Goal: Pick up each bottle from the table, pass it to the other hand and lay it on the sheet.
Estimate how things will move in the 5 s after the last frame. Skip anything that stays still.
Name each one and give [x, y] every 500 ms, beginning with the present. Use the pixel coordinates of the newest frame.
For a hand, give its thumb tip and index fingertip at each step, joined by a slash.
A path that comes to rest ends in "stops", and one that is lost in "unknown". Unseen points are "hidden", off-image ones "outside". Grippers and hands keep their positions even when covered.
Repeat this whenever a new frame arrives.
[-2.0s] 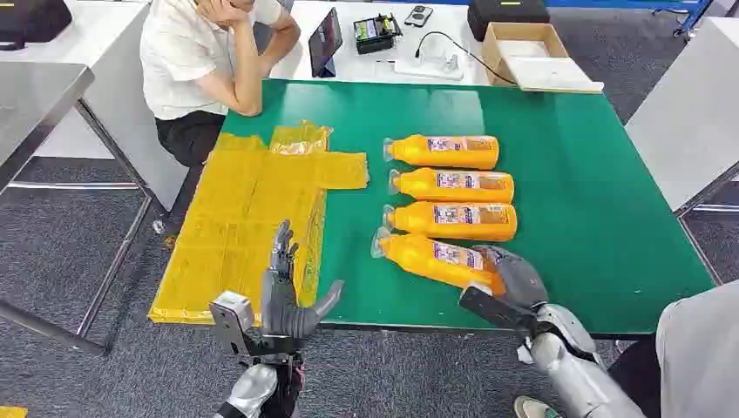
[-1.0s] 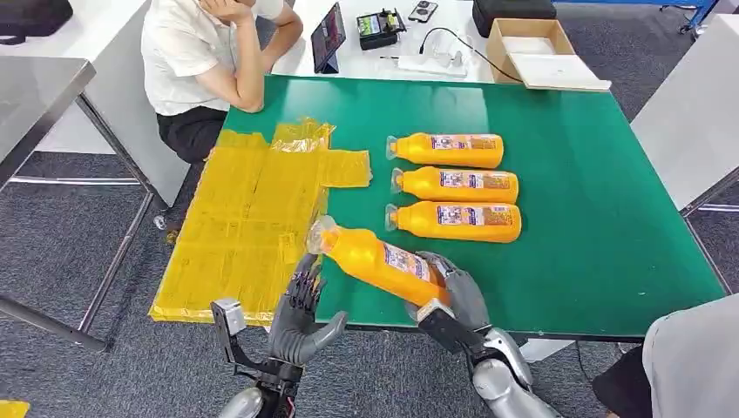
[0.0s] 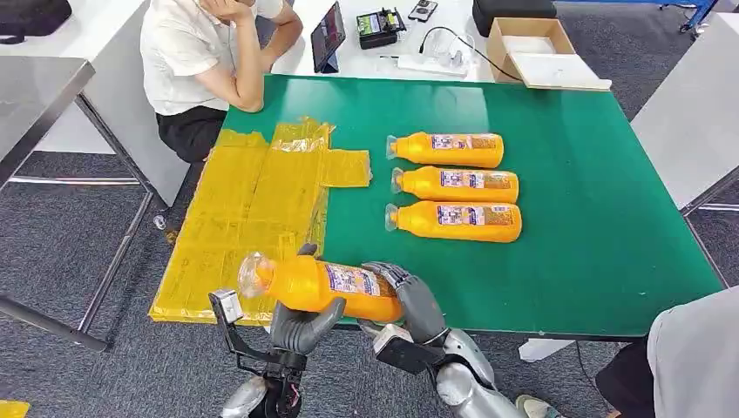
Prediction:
orange detergent bottle: [327, 289] [312, 289] [297, 286] [279, 282] [260, 278] [255, 277] [245, 257] [245, 252] [268, 255] [291, 259] [298, 261]
left robot hand: [342, 300]/[312, 245] [323, 288]/[292, 237] [306, 282]/[274, 240] [301, 278]/[257, 243] [297, 274]/[240, 245] [294, 272]/[236, 246] [285, 272]/[257, 222] [293, 266]/[283, 219] [315, 275]/[311, 217] [337, 283]/[339, 215] [335, 267]/[320, 201]
right robot hand: [361, 323]/[364, 264] [348, 325]/[350, 266] [351, 329]/[353, 263] [370, 337]/[374, 259] [389, 346]/[395, 256] [396, 345]/[402, 255] [411, 337]/[426, 245] [406, 329]/[418, 238] [399, 323]/[405, 229] [391, 318]/[393, 221] [373, 326]/[393, 225]
human hand on the left: [240, 7]/[206, 1] [240, 7]/[206, 1] [240, 7]/[206, 1] [240, 7]/[206, 1] [240, 7]/[206, 1] [240, 7]/[206, 1] [241, 7]/[207, 1] [242, 7]/[208, 1] [244, 8]/[209, 2] [245, 9]/[211, 2] [298, 69]/[286, 59]
human hand on the right: outside outside outside outside [676, 176]/[649, 181] [667, 150]/[641, 154] [644, 164]/[617, 167] [661, 167]/[636, 173] [694, 144]/[677, 142] [728, 120]/[718, 110] outside

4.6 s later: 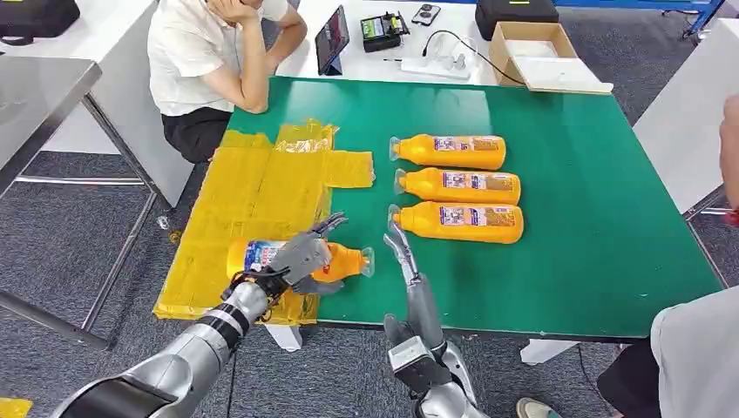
orange detergent bottle: [296, 260] [298, 261] [300, 262] [300, 262] [298, 241] [293, 188] [289, 134] [288, 124] stops
orange detergent bottle: [456, 221] [456, 221] [462, 227] [474, 243] [480, 255] [480, 256] [480, 256] [480, 255] [481, 252] [482, 248] [479, 242]
left robot hand: [342, 285]/[344, 215] [334, 262]/[314, 197] [312, 255]/[265, 197] [298, 279]/[235, 219] [319, 303]/[261, 232] [322, 306]/[266, 234] [325, 310]/[271, 236] [325, 310]/[272, 236] [327, 309]/[274, 236] stops
right robot hand: [389, 316]/[390, 219] [369, 328]/[394, 227] [390, 319]/[432, 229] [452, 293]/[494, 227] [470, 289]/[504, 229] [466, 289]/[498, 231] [463, 289]/[491, 233] [472, 286]/[502, 229] [490, 281]/[522, 225] [497, 276]/[526, 227] [499, 274]/[519, 232]
human hand on the left: [245, 9]/[211, 2] [312, 84]/[305, 74] [368, 173]/[380, 163] [375, 254]/[394, 244] [337, 233]/[359, 221] [304, 130]/[321, 122] [272, 27]/[282, 22] outside [250, 8]/[225, 2] stops
human hand on the right: [734, 115]/[726, 104] outside outside outside outside outside outside outside outside outside [737, 106]/[733, 81]

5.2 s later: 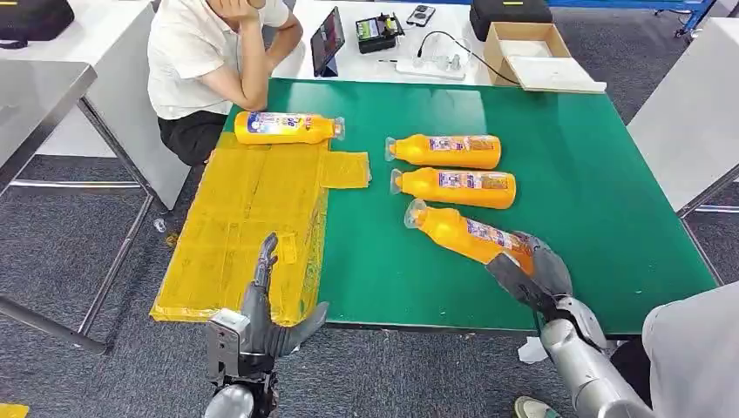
orange detergent bottle: [476, 239] [443, 245] [397, 257] [351, 270] [333, 271] [329, 268] [324, 263] [303, 248] [278, 230] [269, 228] [273, 239]
left robot hand: [324, 304]/[275, 234] [320, 300]/[276, 244] [328, 295]/[287, 237] [337, 291]/[297, 230] [340, 282]/[304, 227] [334, 272]/[302, 228] [324, 259]/[297, 221] [310, 250]/[284, 209] [295, 241]/[269, 197] [297, 244]/[290, 199] [312, 253]/[316, 207]
right robot hand: [499, 272]/[516, 233] [460, 286]/[478, 240] [418, 297]/[432, 248] [377, 308]/[386, 257] [359, 308]/[365, 256] [356, 307]/[363, 255] [350, 315]/[368, 248] [362, 314]/[372, 235] [379, 311]/[376, 222] [381, 311]/[367, 218] [374, 310]/[355, 215]
human hand on the right: outside outside outside outside outside outside outside outside [730, 158]/[706, 171] [692, 153]/[667, 162] [705, 138]/[682, 145]

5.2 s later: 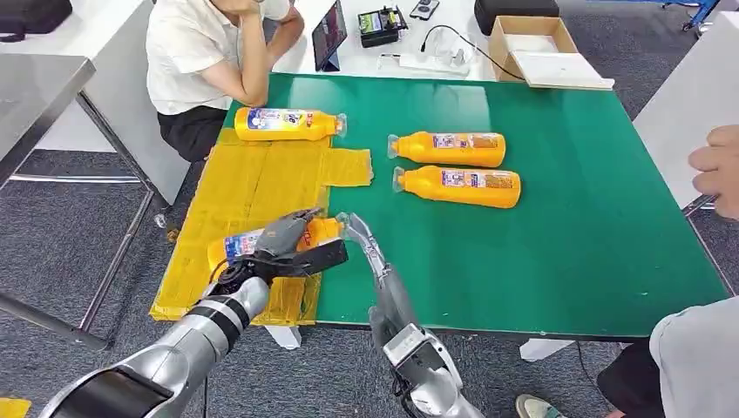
orange detergent bottle: [275, 245] [278, 246] [281, 247] [283, 245] [285, 247] [285, 247] [285, 219] [285, 171] [284, 157] stops
orange detergent bottle: [458, 186] [458, 186] [458, 186] [460, 187] [474, 212] [493, 247] [498, 246] [498, 243] [498, 243] [499, 241] [467, 236]
left robot hand: [318, 256]/[322, 209] [312, 254]/[295, 205] [307, 252]/[268, 200] [290, 270]/[234, 211] [270, 285]/[206, 223] [277, 285]/[212, 220] [290, 287]/[229, 220] [296, 290]/[238, 223] [302, 291]/[244, 222] [299, 291]/[240, 223] [292, 287]/[243, 236]
right robot hand: [372, 309]/[351, 214] [370, 319]/[371, 218] [368, 329]/[391, 223] [428, 310]/[467, 236] [500, 294]/[532, 232] [502, 276]/[524, 215] [501, 271]/[514, 217] [504, 265]/[514, 217] [505, 264]/[511, 225] [508, 263]/[518, 225] [474, 270]/[486, 226]
human hand on the left: [251, 7]/[224, 1] outside outside outside [400, 216]/[419, 207] [380, 251]/[400, 239] [325, 221]/[337, 221] [307, 128]/[294, 141] [269, 26]/[249, 25] [259, 10]/[232, 3] [255, 14]/[226, 5]
human hand on the right: [730, 130]/[708, 139] outside outside outside outside [729, 80]/[706, 56] [736, 88]/[718, 63] outside [733, 100]/[715, 81] outside outside

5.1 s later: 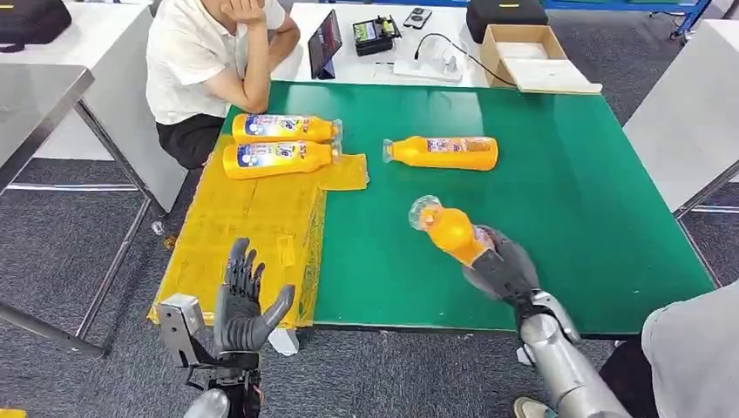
orange detergent bottle: [460, 236] [369, 236] [333, 260] [312, 275] [309, 276] [305, 276] [292, 267] [266, 247] [243, 228] [249, 225] [262, 235]
orange detergent bottle: [448, 149] [448, 149] [448, 149] [448, 149] [448, 149] [448, 149] [458, 181] [477, 249] [480, 264] [477, 244] [476, 241]
left robot hand: [291, 286]/[244, 239] [338, 316]/[304, 254] [341, 307]/[296, 256] [331, 298]/[296, 244] [329, 291]/[298, 243] [327, 286]/[304, 245] [314, 276]/[287, 236] [287, 257]/[257, 220] [271, 247]/[260, 203] [280, 248]/[280, 206] [298, 259]/[293, 204]
right robot hand: [465, 271]/[478, 226] [373, 271]/[386, 219] [344, 297]/[350, 242] [337, 309]/[329, 254] [335, 310]/[326, 252] [330, 312]/[327, 244] [323, 312]/[338, 224] [314, 312]/[346, 208] [315, 339]/[318, 216] [312, 355]/[305, 224] [315, 358]/[306, 228]
human hand on the left: [254, 15]/[225, 6] [256, 9]/[227, 2] [256, 9]/[227, 2] [256, 9]/[227, 2] [256, 9]/[227, 2] [309, 60]/[299, 55] [393, 172]/[411, 171] [395, 230]/[414, 229] [372, 169]/[389, 163] [353, 139]/[369, 131] outside
human hand on the right: outside outside outside outside outside outside outside outside [679, 179]/[651, 189] [723, 143]/[705, 152] outside

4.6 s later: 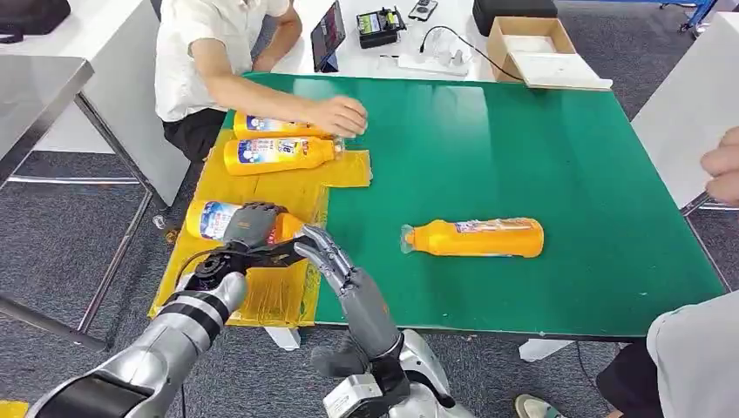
orange detergent bottle: [252, 225] [265, 237] [275, 247] [275, 247] [275, 247] [275, 247] [275, 243] [275, 223] [276, 202] [276, 186] [276, 186]
orange detergent bottle: [476, 238] [476, 242] [477, 246] [477, 247] [477, 247] [478, 246] [476, 246] [468, 244] [459, 243] [451, 240] [446, 231]
left robot hand: [283, 248]/[285, 208] [301, 261]/[295, 203] [306, 269]/[290, 199] [253, 259]/[221, 203] [216, 255]/[169, 208] [241, 269]/[186, 213] [262, 275]/[206, 211] [272, 273]/[219, 209] [283, 272]/[232, 208] [292, 272]/[244, 207] [299, 272]/[252, 209]
right robot hand: [312, 358]/[304, 226] [316, 358]/[307, 228] [335, 350]/[330, 228] [408, 311]/[431, 221] [480, 280]/[523, 216] [520, 279]/[552, 221] [513, 276]/[537, 229] [501, 272]/[521, 224] [489, 267]/[504, 219] [477, 264]/[489, 217] [466, 270]/[483, 227]
human hand on the left: [350, 134]/[365, 126] outside outside outside [255, 9]/[229, 2] [251, 8]/[228, 2] [241, 9]/[225, 4] [246, 26]/[238, 17] [250, 42]/[251, 31] [253, 48]/[254, 35] [247, 9]/[219, 2]
human hand on the right: [734, 134]/[718, 143] outside outside outside outside [722, 72]/[688, 54] [696, 95]/[659, 75] [681, 109]/[652, 89] [667, 122]/[644, 102] [656, 133]/[639, 113] outside

